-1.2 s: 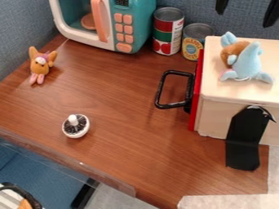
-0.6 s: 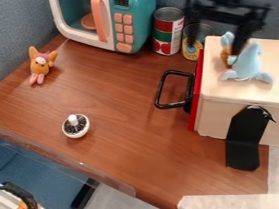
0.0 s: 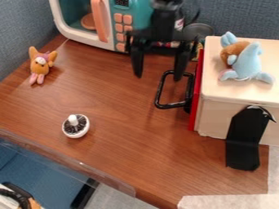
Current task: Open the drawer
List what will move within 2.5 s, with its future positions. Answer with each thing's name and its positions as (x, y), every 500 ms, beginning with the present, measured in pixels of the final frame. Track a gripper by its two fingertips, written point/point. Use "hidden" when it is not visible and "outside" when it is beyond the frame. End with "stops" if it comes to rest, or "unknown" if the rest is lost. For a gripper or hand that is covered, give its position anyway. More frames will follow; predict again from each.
wooden drawer with red front and black handle: (224, 92) (224, 92) (224, 92) (213, 91) (197, 90) (174, 89)
black robot gripper: (139, 78)/(177, 81) (130, 93)/(163, 92) (136, 98)/(167, 97) (139, 98)/(155, 97) (131, 97)/(138, 96) (109, 94)/(116, 92)

